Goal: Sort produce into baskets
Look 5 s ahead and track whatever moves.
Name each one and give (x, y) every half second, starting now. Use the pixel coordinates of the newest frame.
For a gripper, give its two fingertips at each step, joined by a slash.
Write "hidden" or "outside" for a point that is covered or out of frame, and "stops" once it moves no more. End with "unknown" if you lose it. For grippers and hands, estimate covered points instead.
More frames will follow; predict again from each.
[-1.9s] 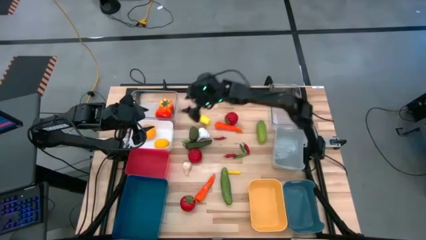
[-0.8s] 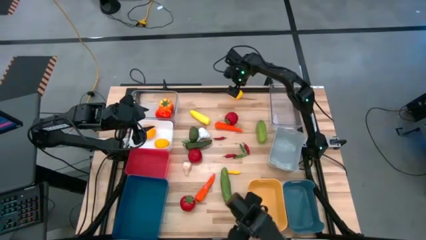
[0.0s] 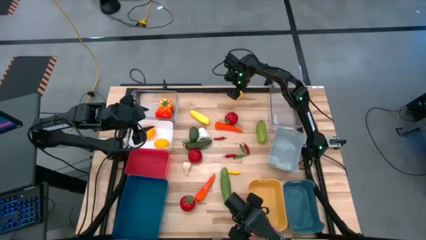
yellow lemon: (236, 94) (236, 94) (234, 93) (218, 98) (202, 103) (173, 115) (161, 129) (160, 131) (165, 132) (166, 132) hidden
robot's left gripper: (149, 110)/(154, 126) (149, 111)/(154, 126) (149, 110)/(154, 126) (149, 110)/(154, 126) (149, 110)/(154, 126) (149, 111)/(154, 126) (149, 111)/(154, 127) (149, 112)/(154, 127) (149, 112)/(154, 127) (164, 114)/(169, 129) (178, 129)/(180, 143)
robot's right gripper: (234, 98)/(239, 90) (234, 100)/(239, 92) (235, 102)/(239, 96) (234, 98)/(237, 93) (211, 107)/(213, 100) (173, 123)/(174, 115) (160, 135)/(160, 127) (160, 137)/(160, 128) (163, 137)/(163, 126) (190, 128)/(190, 116) (214, 121)/(215, 108)

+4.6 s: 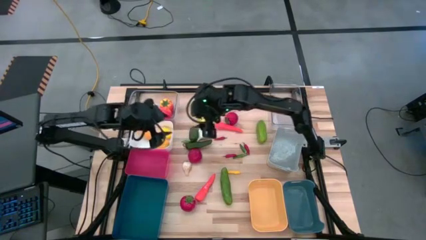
red tomato: (195, 155) (195, 155) (195, 155) (195, 155) (195, 155) (195, 155) (192, 138) (175, 103) (169, 99) stops
robot's left gripper: (168, 117)/(172, 133) (179, 132)/(181, 146) (189, 141)/(191, 155) (195, 147)/(195, 161) (196, 150)/(197, 163) (195, 153)/(196, 164) (192, 131)/(193, 143) (170, 95)/(175, 105) (165, 94)/(171, 103) stops
robot's right gripper: (196, 126)/(196, 114) (217, 119)/(219, 106) (230, 119)/(233, 106) (252, 118)/(257, 106) (253, 128)/(258, 118) (243, 134)/(248, 124) (237, 138)/(241, 129) (234, 139)/(239, 129) (234, 138)/(238, 128) (230, 131)/(235, 121) (230, 106)/(238, 99)

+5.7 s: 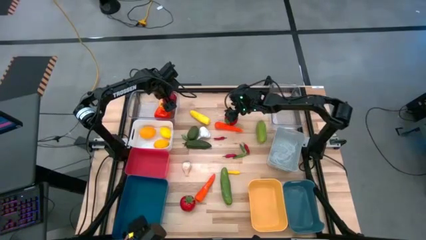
red tomato with green stem: (231, 119) hidden hidden hidden (231, 119) (231, 119) (230, 119) (224, 112) (200, 102) (177, 101) (167, 101)
robot's left gripper: (164, 93)/(171, 105) (163, 90)/(170, 102) (162, 89)/(170, 101) (163, 90)/(171, 101) (163, 90)/(171, 101) (163, 90)/(171, 101) (163, 90)/(171, 101) (163, 89)/(171, 101) (155, 82)/(164, 94) (150, 80)/(160, 92) (149, 81)/(159, 93)
robot's right gripper: (224, 111)/(231, 104) (225, 115)/(231, 108) (228, 118)/(234, 110) (228, 118)/(234, 111) (226, 122)/(232, 115) (225, 121)/(231, 115) (226, 120)/(231, 115) (219, 111)/(224, 105) (197, 100)/(201, 94) (172, 99)/(176, 93) (162, 101)/(167, 94)

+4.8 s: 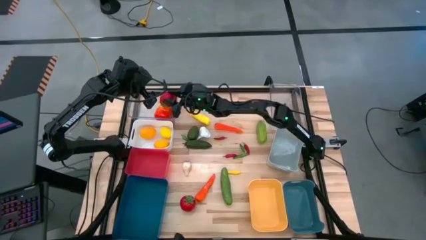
robot's left gripper: (149, 81)/(159, 93) (149, 81)/(159, 93) (149, 81)/(159, 93) (149, 81)/(159, 93) (153, 84)/(162, 96) (168, 104)/(172, 118) (184, 128)/(186, 145) (208, 161)/(209, 177) (211, 172)/(216, 183) (210, 172)/(215, 182) (210, 175)/(214, 183)
robot's right gripper: (164, 99)/(168, 92) (163, 101)/(167, 94) (163, 103)/(168, 95) (162, 103)/(169, 92) (183, 95)/(189, 81) (214, 103)/(220, 89) (227, 118)/(232, 104) (235, 132)/(239, 116) stops

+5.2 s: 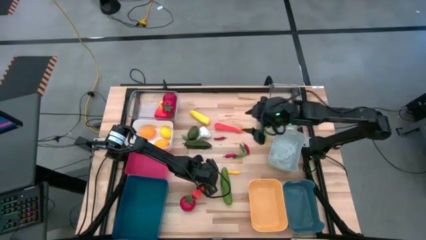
orange carrot: (204, 187) (203, 178) (214, 159) (228, 143) (234, 138) (234, 137) (234, 131) (243, 115) (275, 99) (282, 102) (282, 108)
robot's left gripper: (210, 176)/(213, 182) (214, 173)/(215, 177) (228, 150)/(229, 153) (241, 132)/(242, 136) (242, 130)/(243, 134) (242, 130)/(243, 134) (241, 126)/(244, 136) (235, 107)/(239, 118) (231, 112)/(234, 122) (227, 116)/(230, 126) (227, 118)/(229, 128)
robot's right gripper: (241, 130)/(245, 114) (251, 133)/(254, 118) (246, 146)/(246, 130) (237, 149)/(237, 133) (229, 148)/(228, 132) (228, 144)/(228, 135) (228, 137)/(228, 132) (238, 114)/(241, 109) (273, 98)/(278, 95) (278, 100)/(284, 97) (277, 101)/(285, 96)

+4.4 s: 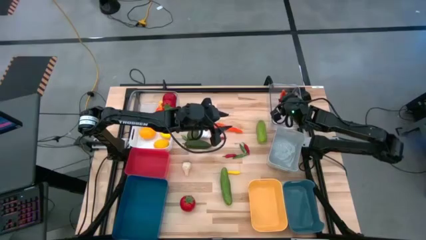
orange carrot: (282, 101) (282, 107) (282, 113) (282, 116) (282, 116) (281, 116) (281, 116) hidden (281, 116) stops
orange carrot: (228, 127) (228, 127) (228, 127) (228, 127) (228, 127) (229, 126) (233, 125) (247, 124) (253, 124) (256, 125) (256, 125)
robot's left gripper: (228, 115)/(231, 125) (226, 119)/(229, 129) (227, 112)/(229, 122) (226, 117)/(227, 126) (223, 122)/(224, 130) (222, 125)/(222, 129) (227, 123)/(228, 127) (242, 122)/(242, 127) (246, 120)/(246, 125) stops
robot's right gripper: (278, 99)/(284, 96) (277, 100)/(285, 96) (277, 101)/(285, 96) (276, 101)/(285, 96) (277, 101)/(285, 97) (272, 102)/(280, 97) (258, 115)/(263, 106) (257, 123)/(260, 114) (256, 130)/(258, 120) (257, 128)/(258, 122) (257, 127)/(258, 124)

